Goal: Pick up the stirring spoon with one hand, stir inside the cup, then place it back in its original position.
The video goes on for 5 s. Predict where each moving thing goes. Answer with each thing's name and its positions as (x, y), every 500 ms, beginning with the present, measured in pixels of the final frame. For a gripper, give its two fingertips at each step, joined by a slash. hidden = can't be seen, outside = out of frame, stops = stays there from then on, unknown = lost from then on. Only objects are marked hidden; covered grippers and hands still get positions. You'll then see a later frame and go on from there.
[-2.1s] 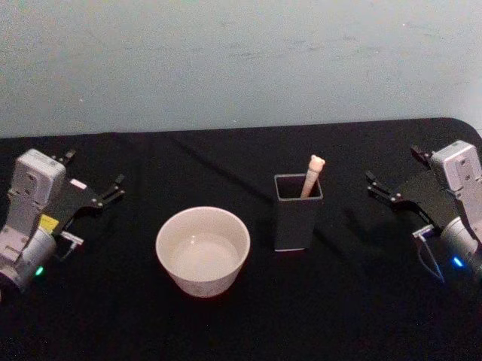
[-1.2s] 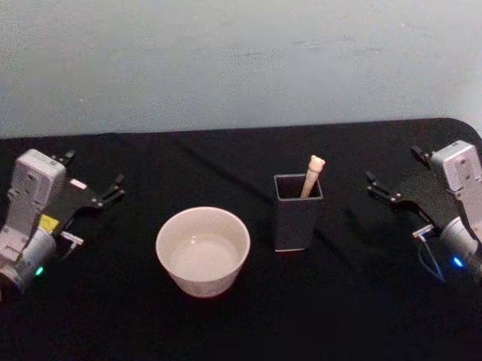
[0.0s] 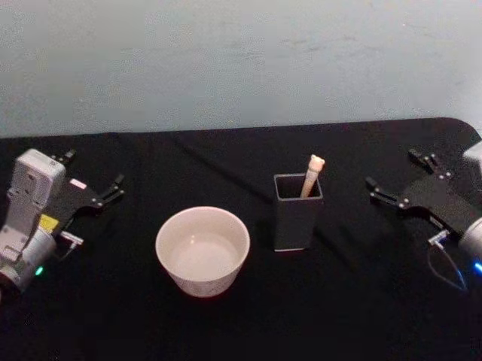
metal spoon with beige handle: (304, 199) (304, 199) (304, 199) (304, 199) (304, 199) (305, 198) (306, 198) (309, 187) (311, 174) (314, 161) (293, 152)
robot's right gripper: (371, 181)/(412, 155) (345, 197)/(381, 167) (314, 183)/(348, 157) (300, 176)/(334, 153) (300, 173)/(334, 151) (302, 171)/(331, 152) (311, 166)/(324, 157) (314, 165)/(322, 159) (315, 161)/(323, 156) (327, 129)/(335, 124) (330, 76)/(339, 73)

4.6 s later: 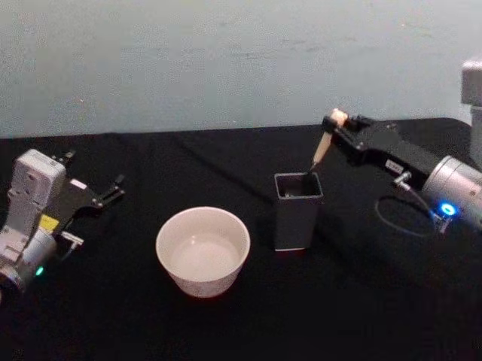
metal spoon with beige handle: (315, 159) (288, 150) (263, 151) (243, 187) (223, 223) (198, 239) (192, 219) (217, 213) (211, 219) (195, 227) (195, 220)
robot's right gripper: (329, 121)/(337, 116) (323, 74)/(332, 71) (273, 113)/(281, 107) (243, 167)/(251, 158) (225, 195)/(232, 186) (194, 210)/(201, 200) (184, 188)/(192, 180) (213, 175)/(220, 167) (229, 201)/(235, 192) (193, 217)/(200, 207) (183, 184)/(191, 176)

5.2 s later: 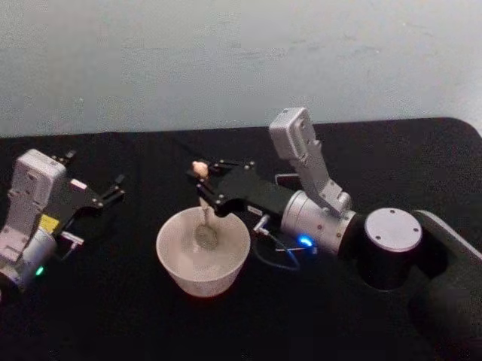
metal spoon with beige handle: (204, 208) (228, 219) (212, 241) (185, 234) (213, 216) (228, 225) (207, 242) (190, 233) (205, 231) (219, 229) (224, 226)
robot's right gripper: (194, 173)/(202, 165) (224, 188)/(231, 179) (207, 211)/(214, 201) (178, 202)/(185, 193) (202, 171)/(210, 163) (231, 191)/(238, 183) (202, 217)/(209, 208) (180, 193)/(187, 185) (206, 170)/(214, 162) (224, 191)/(231, 183) (222, 187)/(229, 179)

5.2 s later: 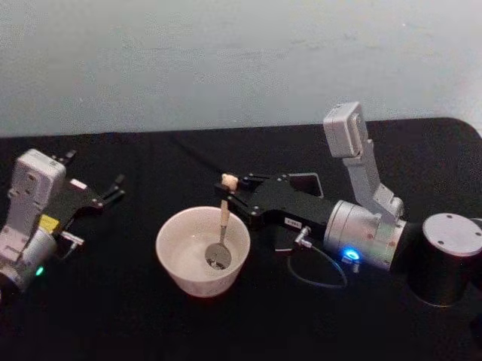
metal spoon with beige handle: (224, 224) (231, 205) (265, 155) (314, 141) (317, 159) (308, 180) (302, 195) (301, 196) (304, 198) stops
robot's right gripper: (222, 187)/(229, 179) (230, 164)/(238, 158) (279, 106)/(287, 103) (337, 96)/(344, 94) (332, 118)/(340, 114) (314, 147)/(322, 143) (309, 160)/(317, 156) (308, 161)/(316, 157) (307, 161)/(317, 156) (298, 164)/(324, 151) (295, 166)/(328, 149)

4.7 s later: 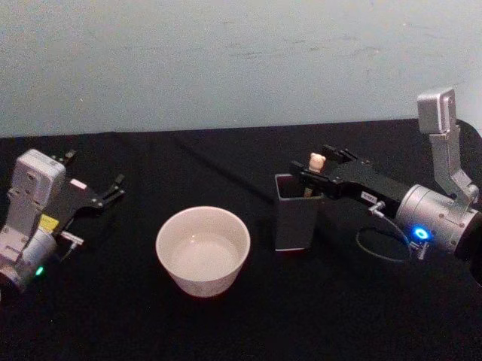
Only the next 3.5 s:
robot's right gripper: (296, 166)/(327, 150) (298, 146)/(332, 129) (340, 108)/(385, 95) (347, 173)/(389, 157) stops

